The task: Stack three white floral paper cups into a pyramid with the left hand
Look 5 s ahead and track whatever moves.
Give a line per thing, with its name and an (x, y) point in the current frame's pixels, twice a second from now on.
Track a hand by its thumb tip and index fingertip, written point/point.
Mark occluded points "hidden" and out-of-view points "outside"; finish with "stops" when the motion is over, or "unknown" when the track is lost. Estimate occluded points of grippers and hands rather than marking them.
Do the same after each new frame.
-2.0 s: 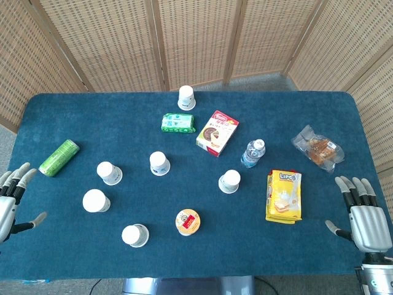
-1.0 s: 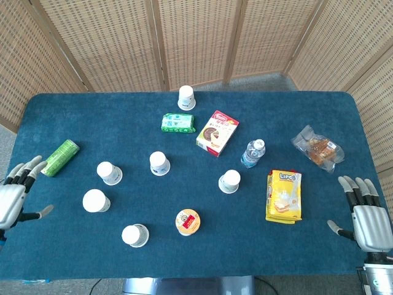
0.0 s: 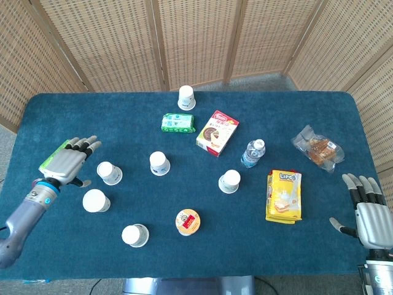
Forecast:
white floral paper cup: (109, 173) (109, 173) (110, 173) (113, 171) (124, 172) (151, 179) (179, 183) (193, 179) (201, 181) (208, 183) (208, 181)
left robot hand: (90, 182)/(101, 143) (102, 184)/(112, 147) (108, 182)/(116, 149) (111, 179)/(115, 158) (122, 181)/(127, 159) (147, 189)/(154, 164) (176, 192)/(184, 169) (190, 187)/(196, 165) (198, 188)/(204, 167) (202, 190)/(212, 159) (185, 184)/(197, 147)
right robot hand: (330, 219)/(343, 175) (332, 218)/(345, 175) (333, 218)/(346, 175) (333, 218)/(347, 175) (333, 218)/(347, 175) (333, 218)/(347, 174) (335, 218)/(351, 174) stops

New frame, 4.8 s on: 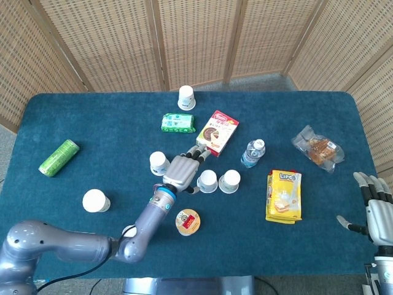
white floral paper cup: (160, 163) (160, 163) (160, 163) (160, 163) (160, 165) (166, 162) (186, 158) (211, 166) (218, 170) (221, 173) (225, 176)
left robot hand: (199, 189)/(210, 151) (165, 178)/(177, 140) (155, 178)/(165, 142) (152, 176)/(160, 145) (156, 173)/(161, 150) (162, 169)/(166, 148) (181, 166)/(186, 143) (206, 173)/(212, 150) (213, 178)/(219, 154) (214, 181)/(222, 157) (216, 183)/(224, 157)

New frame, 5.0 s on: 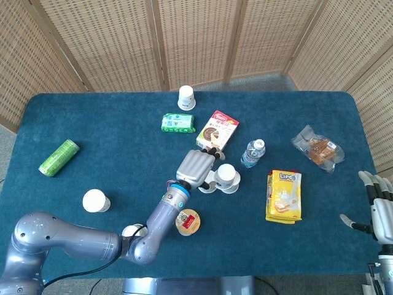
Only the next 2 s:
left robot hand: (216, 183)/(224, 157) (208, 178)/(219, 138) (161, 168)/(171, 128) (103, 189)/(109, 146) (36, 216)/(26, 174)
right robot hand: (341, 215)/(359, 172) (341, 216)/(359, 172) (335, 218)/(351, 174) (330, 218)/(345, 174) (325, 222)/(336, 178)

